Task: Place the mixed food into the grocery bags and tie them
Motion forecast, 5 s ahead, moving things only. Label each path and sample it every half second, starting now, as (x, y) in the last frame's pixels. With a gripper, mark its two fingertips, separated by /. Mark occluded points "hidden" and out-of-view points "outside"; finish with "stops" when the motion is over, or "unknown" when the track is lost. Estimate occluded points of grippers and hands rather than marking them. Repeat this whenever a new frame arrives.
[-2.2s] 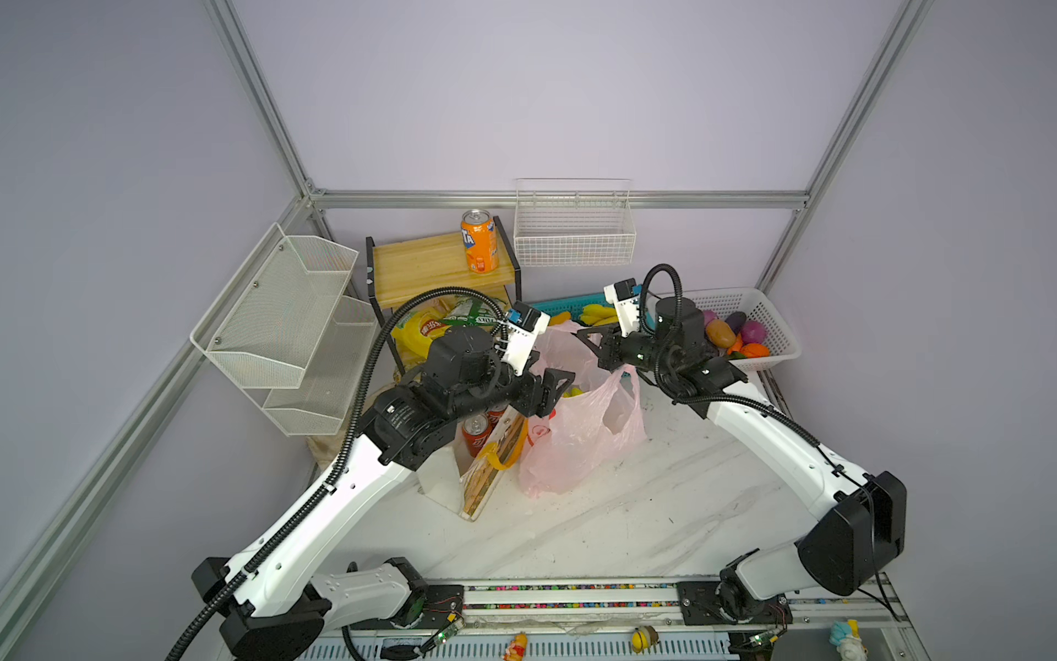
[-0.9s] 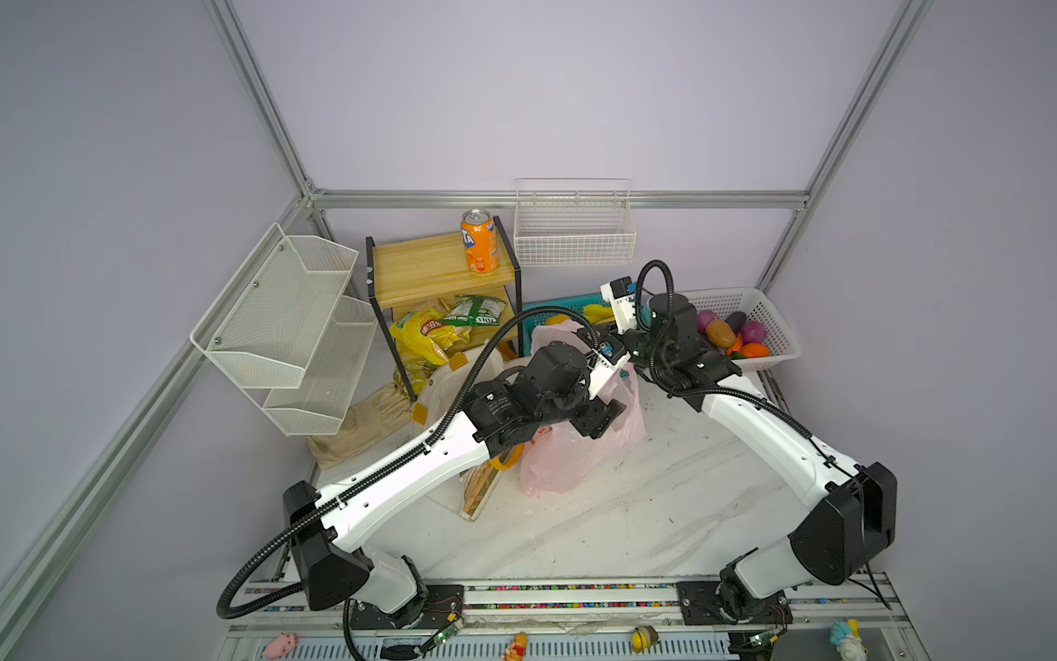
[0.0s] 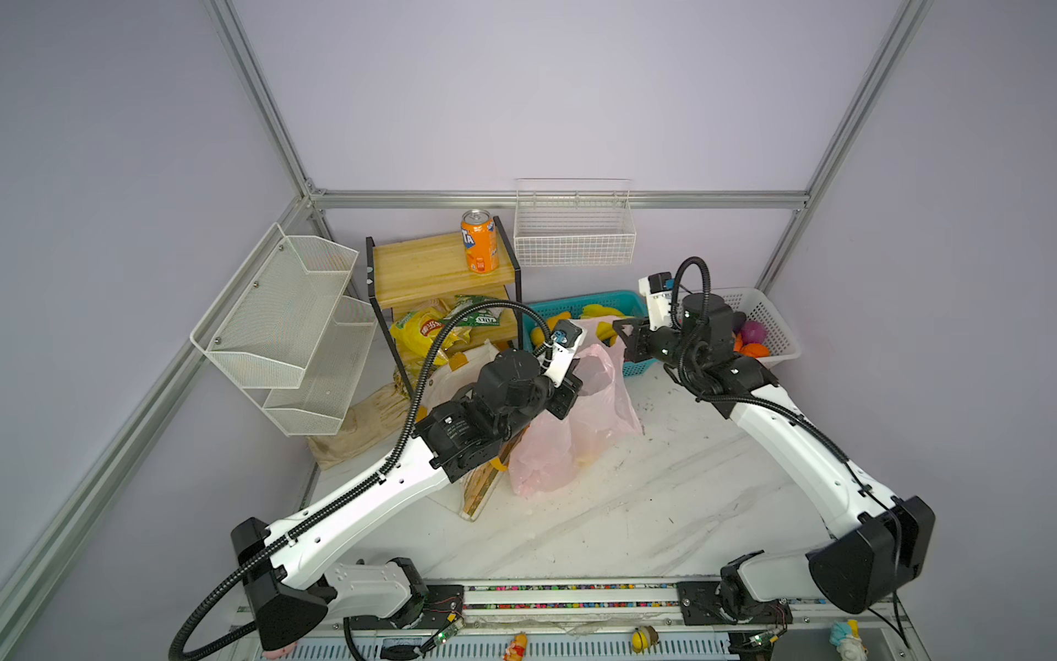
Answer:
pink plastic grocery bag: (575, 413) (611, 380) (620, 398) (628, 411) (628, 413) (626, 415) (626, 404) (613, 391) (627, 391) stops
robot's left gripper: (577, 359)/(579, 360) (570, 326)/(572, 327) (570, 339)/(581, 342) (560, 324)/(590, 339) (624, 373)/(644, 388) (636, 361)/(653, 372) (641, 356)/(642, 357) (591, 335)/(592, 336) (592, 342)/(593, 343) stops
robot's right gripper: (613, 324)/(613, 324) (679, 327)/(680, 327) (669, 350)/(670, 350) (667, 347)/(668, 347) (670, 345)/(671, 345) (674, 344)/(675, 344) (680, 343)/(681, 343) (702, 340)/(703, 340) (721, 328)/(722, 328) (692, 334)/(724, 333) (678, 305)/(732, 295)

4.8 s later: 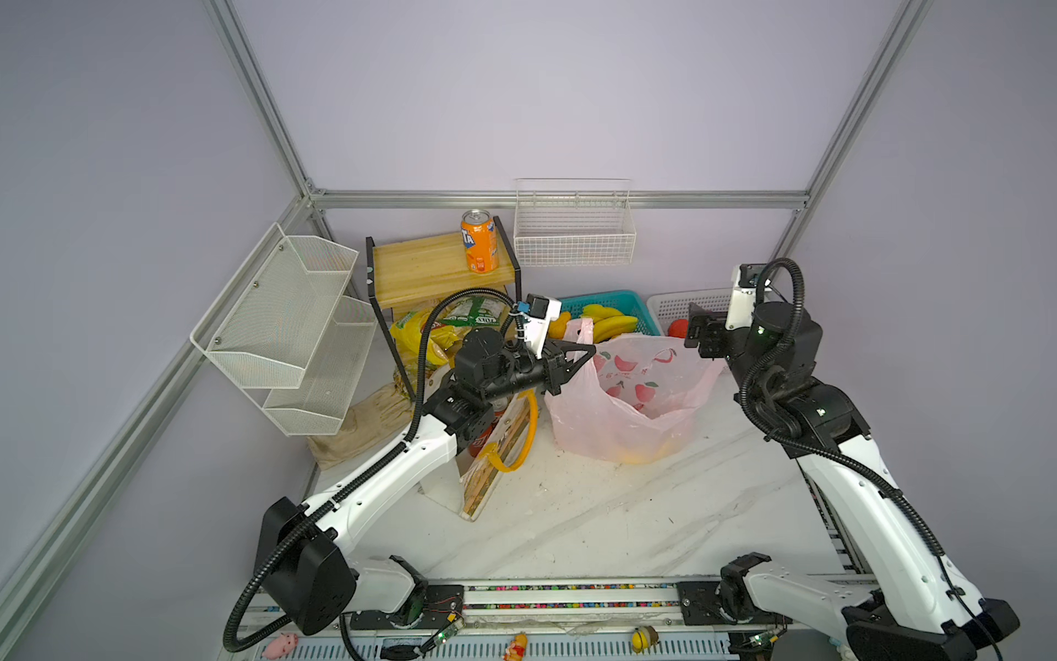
robot's left gripper: (594, 349)/(595, 349) (594, 348)/(595, 349) (594, 349)/(595, 349) (588, 348)/(598, 356) (554, 335)/(580, 368) (596, 309)/(617, 338) (620, 313)/(633, 334) (624, 316)/(626, 317) (618, 330)/(618, 331) stops
robot's right gripper: (691, 306)/(746, 303) (634, 347)/(672, 321) (587, 394)/(600, 375) (597, 390)/(597, 389) (599, 389)/(599, 389) (598, 390)/(599, 389) (598, 391)/(598, 390) (608, 379)/(609, 378) (595, 385)/(625, 358) (584, 366)/(615, 348) (587, 353)/(615, 345)

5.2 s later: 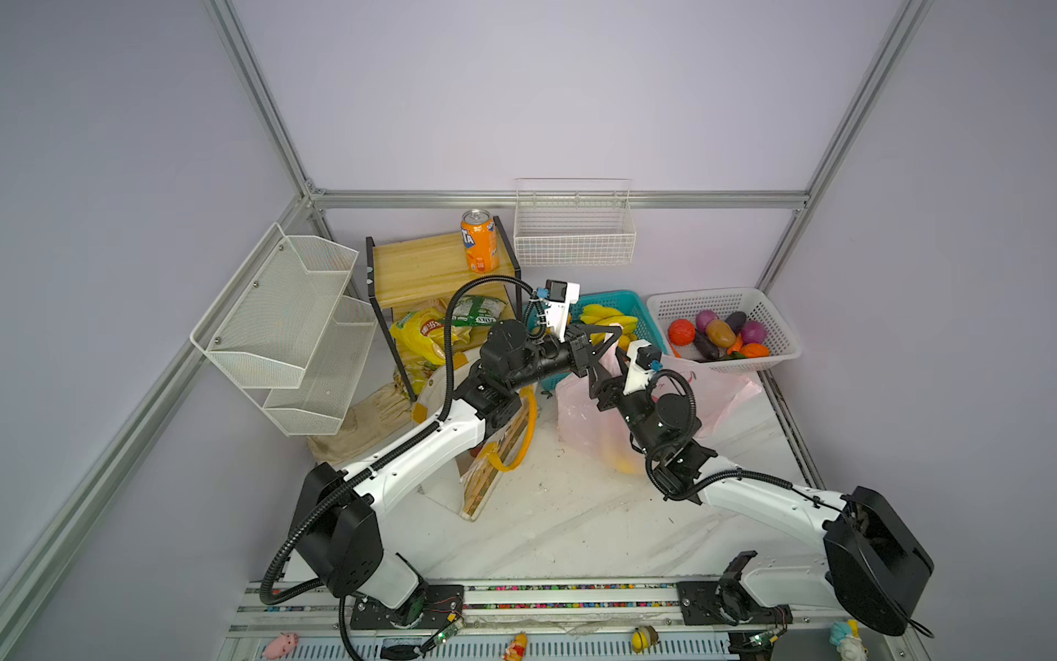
pink plastic grocery bag: (641, 413) (646, 414) (634, 415) (622, 409) (615, 410) stops
robot's left gripper: (620, 330)/(621, 331) (620, 330)/(621, 330) (615, 332)/(616, 332) (609, 324)/(610, 325) (608, 328)/(609, 328) (609, 332)/(609, 332) (601, 334)/(602, 334) stops
robot's right gripper: (589, 356)/(616, 349) (575, 364)/(608, 345) (577, 389)/(591, 379) (572, 381)/(606, 358) (559, 364)/(587, 352) (569, 357)/(592, 354) (585, 383)/(593, 382) (590, 389)/(604, 382) (565, 393)/(594, 364) (561, 377)/(588, 354) (552, 375)/(565, 360)

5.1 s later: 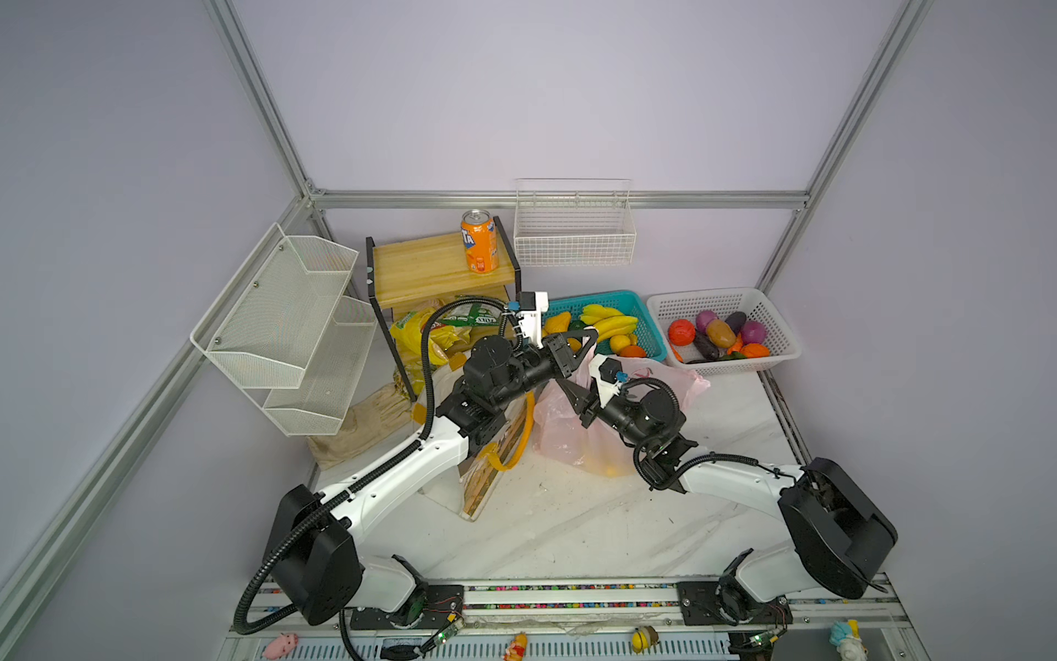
robot's left gripper: (595, 333)/(596, 333) (584, 325)/(585, 325) (565, 322)/(566, 322) (559, 325)/(560, 325) (562, 327)/(563, 327) (562, 331)/(565, 331) (542, 319)/(563, 320) (569, 320)/(598, 339) (676, 343)/(695, 381) (707, 349)/(719, 380) (708, 360)/(712, 368)
robot's right gripper: (556, 379)/(566, 368) (564, 378)/(591, 358) (584, 351)/(619, 328) (592, 370)/(623, 347) (565, 385)/(572, 379) (570, 384)/(594, 362) (604, 343)/(637, 320) (676, 290)/(710, 289) (687, 316)/(715, 323) (692, 336)/(721, 344) (699, 345)/(728, 352)

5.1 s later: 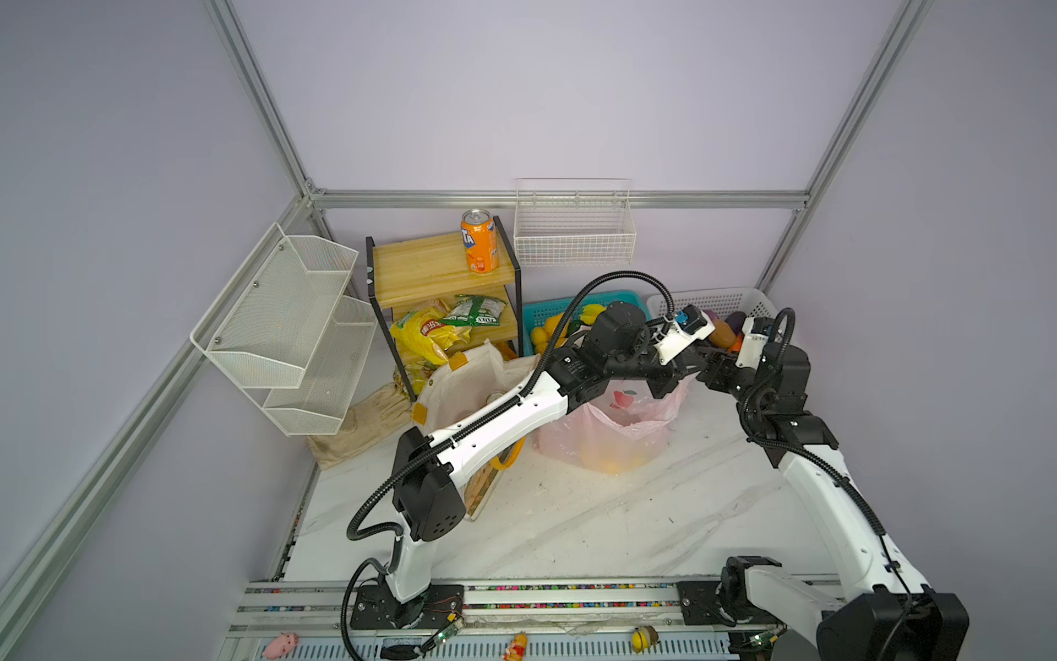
robot's left gripper: (703, 361)/(705, 364) (682, 336)/(683, 337) (681, 333)/(682, 334) (687, 330)/(688, 330) (688, 333)/(689, 333) (676, 343)/(677, 343) (666, 333)/(666, 333) (665, 334)/(666, 334) (665, 334)/(666, 334) (662, 334)/(663, 334) (652, 331)/(669, 337)
robot's right gripper: (698, 350)/(728, 357) (686, 382)/(717, 381) (648, 367)/(681, 358) (653, 342)/(686, 334) (663, 336)/(683, 335) (655, 367)/(666, 366) (647, 375)/(683, 360) (647, 374)/(666, 349) (647, 369)/(651, 355) (645, 374)/(645, 374) (651, 372)/(651, 372)

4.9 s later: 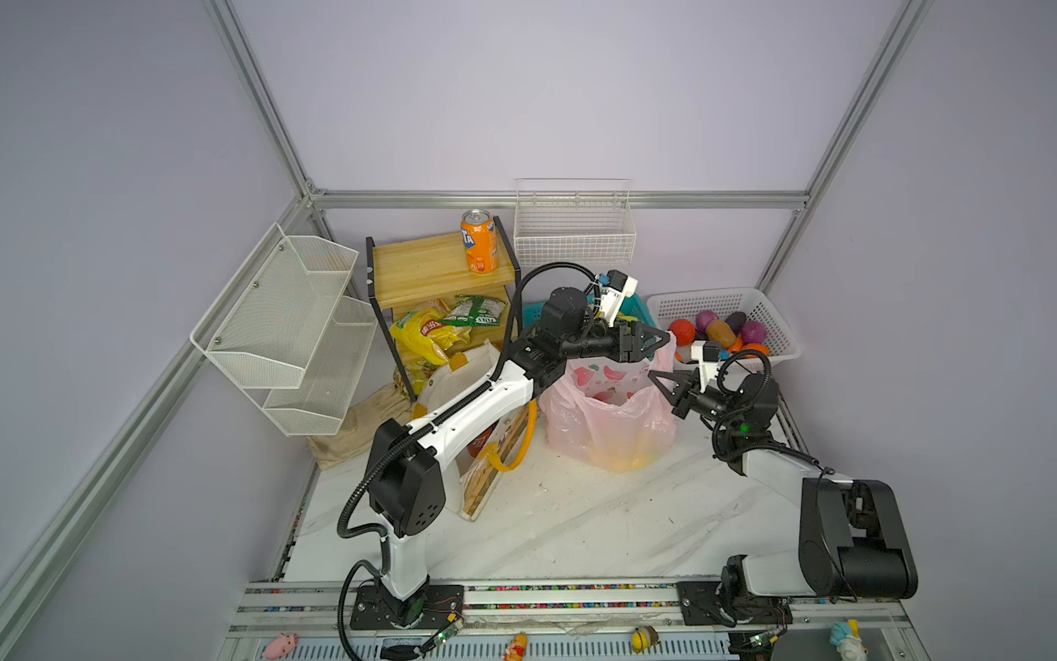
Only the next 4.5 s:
robot's left gripper: (653, 333)/(669, 337) (616, 310)/(636, 337) (540, 329)/(562, 354) (567, 343)/(579, 374) (585, 329)/(596, 362) (596, 337)/(597, 341) (592, 363)/(593, 364) (604, 373)/(604, 374) (614, 371)/(614, 372) (615, 368)/(615, 369)
robot's right gripper: (650, 374)/(650, 373) (653, 369)/(653, 369) (655, 367)/(656, 367) (655, 368)/(656, 368) (655, 368)/(656, 368) (657, 365)/(658, 365) (641, 366)/(641, 366) (634, 374)/(634, 374) stops

